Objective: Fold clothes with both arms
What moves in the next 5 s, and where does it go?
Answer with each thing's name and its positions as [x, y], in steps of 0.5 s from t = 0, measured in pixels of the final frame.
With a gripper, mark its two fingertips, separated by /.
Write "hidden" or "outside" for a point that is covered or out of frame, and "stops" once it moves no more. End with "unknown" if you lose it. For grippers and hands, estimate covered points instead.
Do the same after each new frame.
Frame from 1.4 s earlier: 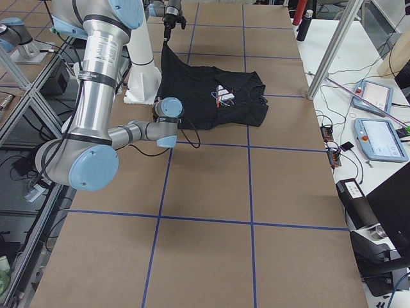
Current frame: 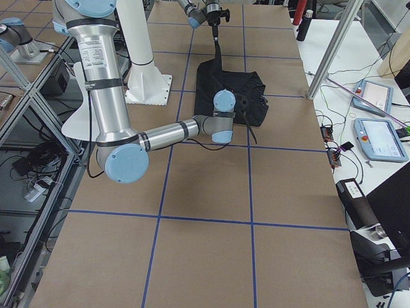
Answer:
robot's left gripper: [215, 45]/[215, 45] [226, 43]/[226, 43] [228, 39]/[228, 39] [221, 35]/[221, 35] [214, 37]/[214, 37] [207, 35]/[207, 35] [203, 30]/[203, 30] [205, 32]/[205, 32] [214, 36]/[214, 36] [225, 45]/[225, 45] [230, 46]/[230, 46]
robot's right gripper: [222, 102]/[222, 103] [244, 102]/[244, 103] [249, 101]/[249, 102] [236, 101]/[236, 102] [216, 96]/[216, 97] [210, 91]/[210, 92] [208, 88]/[208, 89] [211, 90]/[211, 91] [219, 97]/[218, 98] [231, 99]/[231, 100] [242, 101]/[242, 102]

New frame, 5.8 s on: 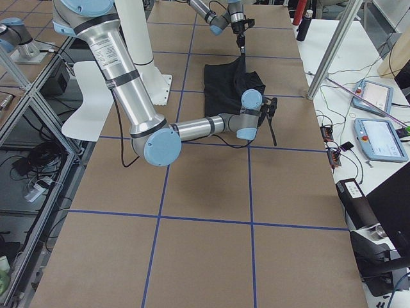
robot's left gripper: [242, 54]/[242, 54] [248, 57]/[248, 57] [249, 57]/[249, 57] [249, 58]/[249, 58] [250, 58]/[250, 58] [251, 58]/[251, 58] [251, 58]/[251, 58] [251, 55]/[255, 54] [251, 51]/[256, 49] [250, 49]/[256, 47] [250, 48]/[255, 46]
robot's right gripper: [255, 107]/[255, 108] [261, 107]/[261, 108] [263, 111]/[263, 112] [266, 117]/[266, 118] [266, 118]/[266, 118] [266, 115]/[265, 115] [266, 113]/[264, 117] [266, 105]/[262, 120] [248, 107]/[244, 123] [226, 112]/[222, 127] [219, 115]/[214, 129]

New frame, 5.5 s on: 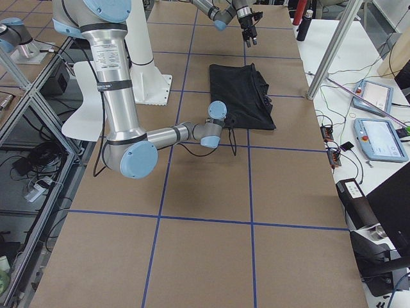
black T-shirt: [240, 97] [236, 97] [232, 96] [225, 96] [217, 96] [208, 96] stops
robot's left gripper: [249, 48]/[255, 45] [249, 48]/[254, 45] [248, 47]/[253, 44] [245, 45]/[251, 43] [244, 45]/[249, 42] [234, 47]/[238, 44] [218, 56]/[222, 54] [214, 61]/[219, 60] stops
robot's right gripper: [217, 115]/[213, 128] [215, 118]/[214, 122] [205, 111]/[205, 111] [175, 88]/[175, 89] [164, 82]/[163, 87] [191, 78]/[186, 94] [208, 79]/[203, 95] [211, 80]/[206, 96] stops

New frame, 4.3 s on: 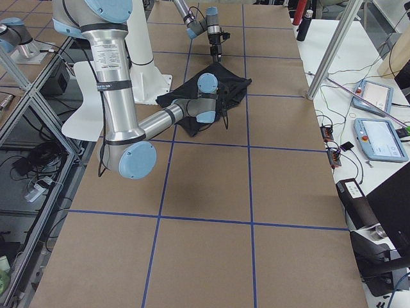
black T-shirt: [206, 96] [206, 96] [206, 96] [208, 94] [210, 93] [215, 91] [223, 89] [231, 90] [235, 90] stops
robot's left gripper: [215, 63]/[219, 62] [214, 63]/[218, 63] [214, 64]/[218, 63] [214, 65]/[217, 65] [217, 64]/[217, 64] [235, 59]/[235, 59] [258, 64]/[258, 64] [270, 65]/[270, 65] [273, 63]/[277, 62] [270, 53]/[277, 51] [260, 45]/[267, 43]
robot's right gripper: [212, 81]/[207, 97] [212, 81]/[207, 97] [212, 81]/[207, 97] [213, 82]/[207, 98] [213, 83]/[208, 98] [214, 83]/[208, 99] [217, 85]/[211, 101] [219, 87]/[213, 103] [220, 87]/[215, 103] [220, 93]/[220, 109] [223, 86]/[225, 100]

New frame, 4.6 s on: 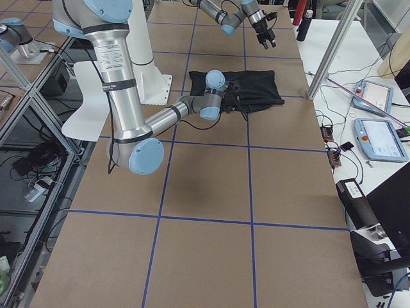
robot's left gripper: [268, 50]/[275, 48] [258, 43]/[265, 41] [255, 42]/[261, 40] [255, 43]/[261, 40] stops
robot's right gripper: [221, 92]/[222, 108] [222, 86]/[224, 100] [220, 91]/[224, 102] [219, 97]/[221, 103] [220, 101]/[222, 105] [221, 103]/[222, 105] [224, 104]/[226, 107] [228, 105]/[230, 110] [229, 96]/[233, 103] [223, 94]/[225, 99] [215, 95]/[218, 99]

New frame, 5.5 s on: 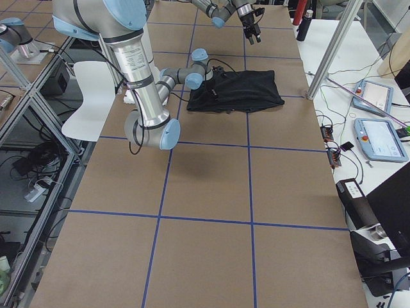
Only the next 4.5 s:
robot's right gripper: [213, 97]/[216, 101] [214, 99]/[216, 102] [215, 100]/[217, 103] [218, 102]/[219, 103] [220, 104]/[222, 106] [222, 107]/[225, 110] [224, 98]/[228, 104] [228, 95]/[232, 100] [231, 97]/[234, 100] [232, 98]/[234, 100]

